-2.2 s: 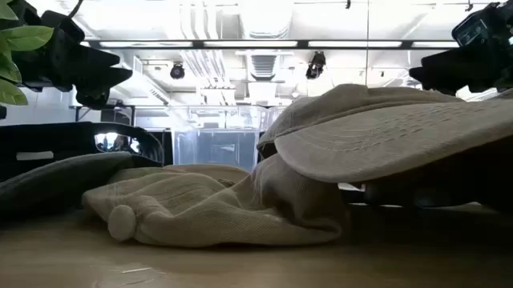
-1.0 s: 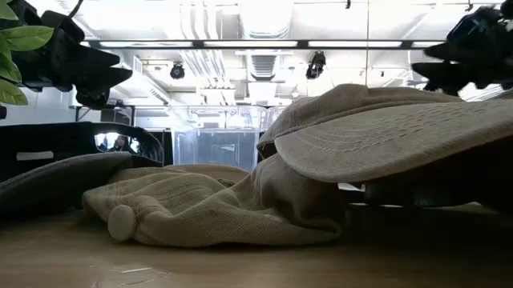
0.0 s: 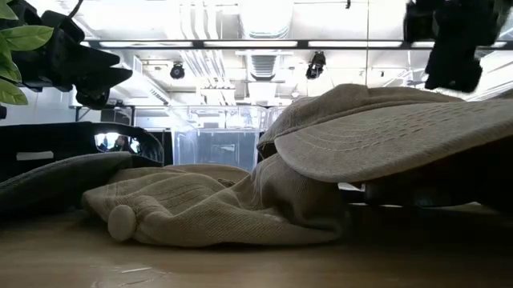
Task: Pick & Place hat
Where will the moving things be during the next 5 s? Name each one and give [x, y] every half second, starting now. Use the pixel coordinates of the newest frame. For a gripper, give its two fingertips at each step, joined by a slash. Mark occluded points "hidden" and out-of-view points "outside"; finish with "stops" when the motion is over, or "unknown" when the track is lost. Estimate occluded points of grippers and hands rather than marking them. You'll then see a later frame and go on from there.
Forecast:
beige baseball cap: hidden hidden hidden hidden hidden hidden hidden hidden [338, 26] [308, 89] [301, 136]
beige cap with stitched brim: [393, 142] [393, 142] [393, 142] [393, 142] [393, 142] [393, 142] [388, 148] [385, 152] stops
clear plastic bin: [217, 147] [217, 147] [217, 147] [217, 147] [217, 147] [217, 147] [217, 147] [217, 147] [217, 147] [211, 147] [200, 147]
robot's right gripper: [429, 76]/[427, 88] outside outside outside outside outside outside outside outside [325, 94]/[326, 94] [306, 111]/[314, 112]

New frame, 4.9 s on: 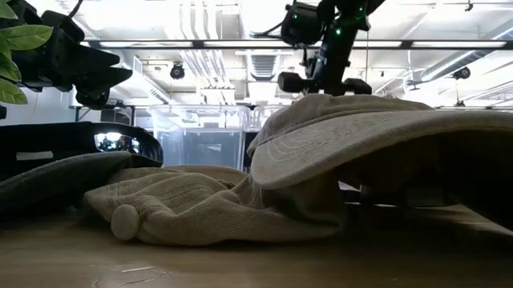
black baseball cap: [60, 168] [60, 168] [60, 168] [60, 168] [60, 168] [60, 168] [58, 171] [72, 142] [122, 42] [145, 62] [178, 73]
robot's left gripper: [128, 77]/[117, 67] [125, 56]/[117, 32] [133, 49]/[128, 30] [78, 83]/[83, 64] [12, 106]/[10, 96] [25, 122]/[30, 116] [49, 163]/[55, 163] [69, 121]/[69, 121] outside [160, 6]/[160, 6] [203, 30]/[203, 30]
robot's right gripper: [310, 120]/[316, 120] [291, 43]/[301, 46] [293, 48]/[303, 51] [302, 56]/[311, 57] [309, 60]/[318, 60] [309, 60]/[318, 60] [308, 61]/[316, 61] [309, 57]/[318, 58] [315, 44]/[325, 45] [315, 43]/[325, 44] [319, 48]/[329, 49]

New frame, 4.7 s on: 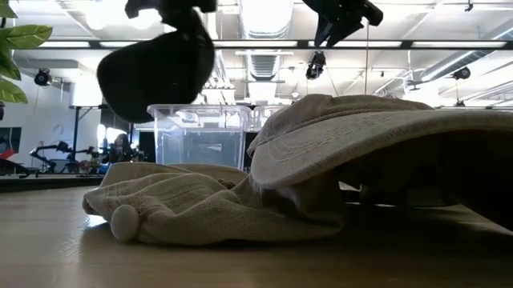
black baseball cap: [159, 70] [192, 75] [215, 86] [203, 119] [198, 136] stops
black baseball cap: hidden hidden hidden hidden hidden hidden hidden hidden hidden [375, 30] [339, 42]
beige cap with stitched brim: [385, 152] [385, 152] [385, 152] [385, 152] [385, 152] [385, 152] [385, 152] [385, 152] [378, 158] [369, 166] [367, 168]
crumpled beige cap: [216, 203] [216, 203] [216, 203] [216, 203] [216, 203] [216, 203] [216, 203] [216, 203] [212, 203] [206, 202] [204, 202]
robot's left gripper: [187, 28]/[187, 28] [204, 11]/[204, 11] [205, 40]/[205, 40] [194, 74]/[200, 74] [184, 90]/[198, 88] [175, 52]/[187, 49] [194, 18]/[202, 5] [202, 28]/[211, 17] [202, 27]/[210, 15] [219, 8]/outside [238, 15]/outside
robot's right gripper: [316, 46]/[326, 47] [319, 48]/[329, 49] [320, 50]/[329, 50] [322, 52]/[331, 51] [326, 57]/[334, 57] [383, 70]/[383, 73] [467, 127]/[466, 128] [480, 160]/[479, 164] [455, 116]/[455, 116] [365, 3]/[365, 3] [313, 34]/[313, 34]

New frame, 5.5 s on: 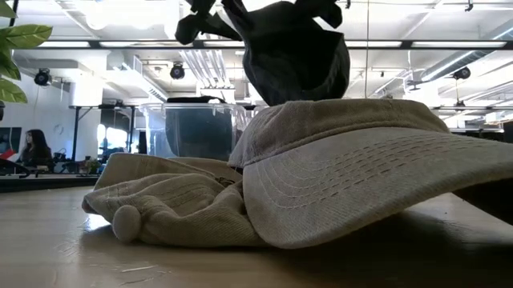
black baseball cap: [199, 139] [199, 139] [199, 140] [200, 143] [202, 148] [203, 149] [203, 149] [203, 149] [203, 149] hidden hidden
black baseball cap: [294, 56] [260, 56] [227, 60] [206, 87] [204, 128] [205, 125] [203, 124] [203, 124] [203, 124] hidden hidden
beige cap with stitched brim: [367, 168] [367, 168] [367, 168] [367, 168] [367, 168] [367, 168] [367, 168] [367, 168] [367, 168] [340, 170] [313, 161]
crumpled beige cap: [204, 202] [204, 202] [204, 202] [204, 202] [204, 202] [204, 202] [204, 202] [204, 202] [204, 202] [172, 201] [154, 200]
robot's left gripper: [240, 33]/[250, 19] [244, 26]/[245, 25] [194, 14]/[195, 14] [181, 50]/[182, 50] [197, 113]/[198, 113] [191, 87]/[198, 86] [188, 28]/[195, 18] [246, 33]/[249, 18] [310, 85]/[315, 67] [271, 146]/[281, 141] [233, 169]/[246, 161]
robot's right gripper: [288, 23]/[288, 23] [287, 21]/[288, 22] [310, 4]/[319, 11] [324, 27]/[337, 31] [323, 32]/[335, 38] [359, 54]/[367, 64] [417, 83]/[415, 109] [494, 68]/outside outside outside [364, 145]/[400, 202]

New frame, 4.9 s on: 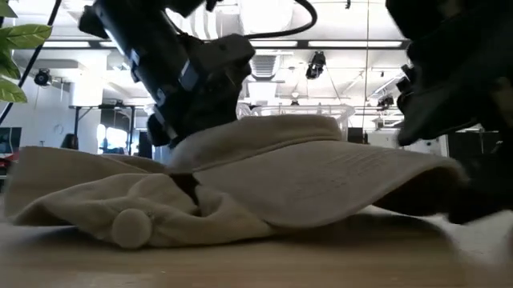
beige baseball cap: hidden hidden [305, 154] [305, 154] [304, 157] [303, 162] [302, 165] stops
beige cap with stitched brim: [313, 171] [316, 118] [319, 66] [323, 70] [303, 113] [293, 134] [291, 136] [289, 136] stops
crumpled beige cap: [140, 200] [210, 198] [279, 196] [279, 196] [279, 196] [279, 196] [281, 195] [285, 194] [289, 192] [288, 119] [287, 47]
robot's left gripper: [237, 168]/[249, 161] [261, 143]/[273, 127] [246, 33]/[257, 15] outside outside [189, 57]/[200, 42] [152, 120]/[153, 104] [164, 98]/[140, 91] [187, 154]/[163, 170] [240, 145]/[239, 145] outside
robot's right gripper: [391, 149]/[432, 214] [333, 92]/[348, 126] [353, 9]/[354, 11] [341, 12]/[341, 13] [299, 89]/[300, 90] [295, 134]/[299, 136] [288, 79]/[296, 84] [291, 58]/[304, 68] [292, 56]/[305, 67] [302, 39]/[312, 51] outside

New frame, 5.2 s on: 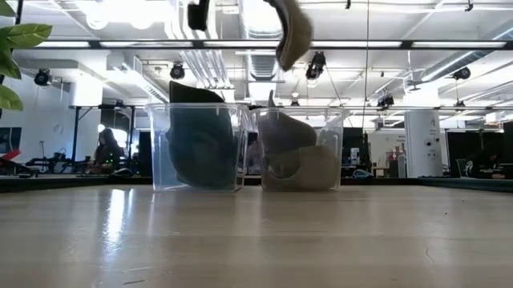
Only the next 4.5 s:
crumpled beige cap: [287, 18] [290, 100] [290, 131] [286, 129] stops
robot's left gripper: outside [274, 62]/[274, 61] [289, 102]/[291, 100] [260, 95]/[271, 89] outside [165, 16]/[169, 2] [142, 1]/outside [122, 46]/[116, 29] [91, 14]/outside [92, 18]/outside
robot's right gripper: outside outside/[374, 13] outside/[375, 9] outside/[374, 3] outside outside/[403, 9] [423, 1]/[415, 27] [434, 14]/[425, 38] [438, 5]/[420, 28] [418, 78]/[407, 89]

